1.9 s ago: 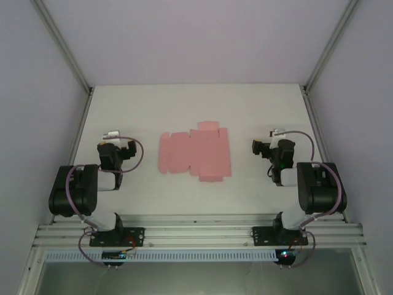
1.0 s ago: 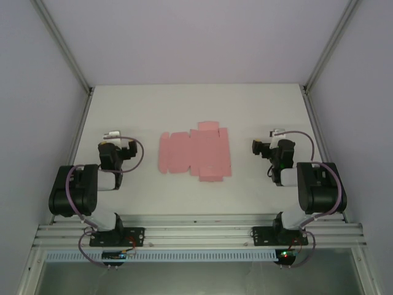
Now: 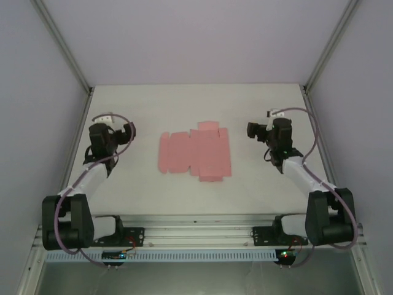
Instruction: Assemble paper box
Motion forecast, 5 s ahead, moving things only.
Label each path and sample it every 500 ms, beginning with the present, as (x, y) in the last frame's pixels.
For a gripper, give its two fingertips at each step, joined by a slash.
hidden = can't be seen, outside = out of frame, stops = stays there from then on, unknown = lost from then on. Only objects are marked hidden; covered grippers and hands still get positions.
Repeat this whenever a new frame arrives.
pink paper box: (198, 152) (198, 152) (198, 151) (197, 148) (197, 145) (198, 138) (203, 138) (209, 138) (209, 135) (206, 140) (203, 151)
robot's left gripper: (109, 127)/(130, 122) (143, 139)/(160, 135) (155, 146)/(170, 142) (162, 148)/(174, 143) (169, 145)/(174, 143) (175, 139)/(175, 139) (177, 136)/(177, 136) (178, 139)/(178, 139) (176, 135)/(176, 136) (152, 134)/(169, 136) (141, 142)/(160, 140)
robot's right gripper: (252, 122)/(273, 123) (212, 140)/(223, 141) (214, 147)/(225, 148) (214, 146)/(224, 147) (214, 145)/(223, 147) (217, 144)/(231, 146) (234, 147)/(248, 147) (236, 149)/(242, 146) (239, 148)/(240, 147) (232, 153)/(232, 153) (229, 140)/(229, 140)

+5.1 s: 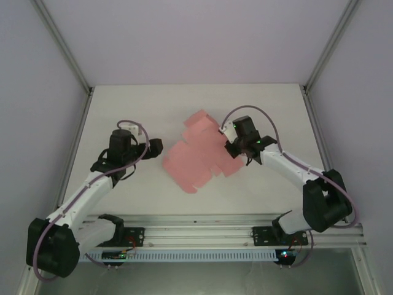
pink paper box: (202, 154) (202, 161) (207, 164) (205, 163) (201, 161) (201, 160) stops
robot's left gripper: (140, 142)/(159, 140) (140, 143)/(159, 140) (149, 132)/(167, 127) (167, 132)/(185, 131) (173, 136)/(192, 137) (176, 132)/(196, 133) (162, 134)/(183, 135) (143, 156)/(163, 153) (154, 151)/(171, 148) (165, 152)/(182, 151) (168, 146)/(188, 147)
robot's right gripper: (228, 140)/(229, 140) (217, 136)/(217, 135) (215, 136)/(215, 136) stops

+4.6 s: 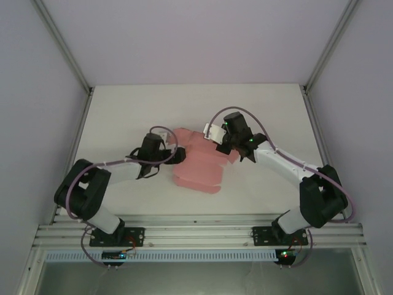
robot's left gripper: (167, 151)/(184, 150) (167, 146)/(188, 147) (161, 144)/(181, 143) (131, 147)/(151, 141) (142, 150)/(159, 143) (157, 140)/(171, 136) (173, 143)/(184, 143) (175, 143)/(186, 143) (176, 146)/(184, 149) (183, 143)/(190, 147) (185, 144)/(192, 149)
robot's right gripper: (213, 136)/(213, 136) (213, 138)/(214, 137) (214, 133)/(214, 132) (207, 136)/(207, 136) (206, 141)/(207, 141) (205, 140)/(205, 140) (206, 140)/(206, 140) (208, 141)/(208, 141) stops

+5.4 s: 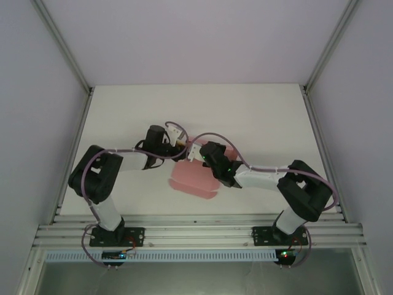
pink paper box: (201, 167) (195, 168) (196, 168) (200, 167) (198, 168) (197, 166) (201, 165) (201, 166) (197, 162) (193, 159) (192, 159)
robot's left gripper: (188, 145)/(192, 148) (187, 145)/(187, 145) (189, 144)/(189, 144) (192, 145)/(192, 145) (190, 143)/(192, 145) (192, 142)/(193, 142) (189, 141)/(190, 141) (184, 144)/(189, 147) (188, 144)/(188, 144) (177, 139)/(177, 139) (175, 142)/(175, 142)
robot's right gripper: (207, 144)/(208, 143) (206, 149)/(209, 143) (206, 139)/(225, 126) (201, 135)/(216, 128) (195, 140)/(209, 134) (196, 139)/(209, 133) (195, 138)/(208, 133) (193, 141)/(206, 136) (192, 141)/(207, 135) (211, 133)/(232, 127) (215, 144)/(235, 138)

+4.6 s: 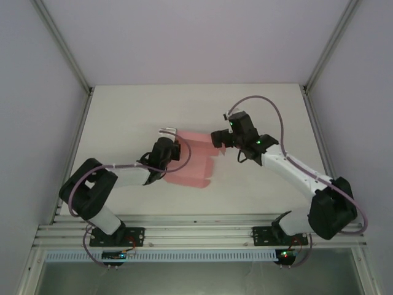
robot's right gripper: (215, 134)/(236, 128) (213, 144)/(233, 139) (206, 143)/(224, 141) (219, 144)/(239, 143) (225, 152)/(245, 152) (216, 146)/(236, 144) (207, 148)/(226, 143) (206, 148)/(226, 142) (232, 141)/(254, 137) (234, 141)/(252, 140) (208, 148)/(225, 142)

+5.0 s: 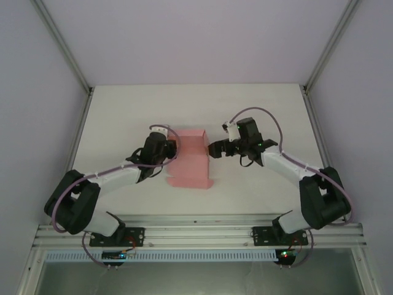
pink paper box: (189, 157) (187, 152) (185, 147) (184, 142) (184, 142) (184, 143) (186, 153) (188, 156) (191, 155) (195, 153) (199, 151)
robot's left gripper: (175, 140)/(175, 140) (170, 142)/(170, 142) (162, 136)/(163, 136) (164, 129)/(164, 129) (165, 124)/(165, 124) (166, 130)/(166, 130) (170, 137)/(171, 137) (175, 138)/(176, 138) stops
robot's right gripper: (209, 148)/(225, 142) (208, 146)/(225, 142) (214, 149)/(227, 147) (202, 150)/(204, 149) (204, 145)/(205, 145) (218, 141)/(231, 139) (212, 144)/(223, 136) (196, 144)/(203, 137) (210, 131)/(211, 130) (213, 125)/(214, 124) (214, 127)/(215, 127)

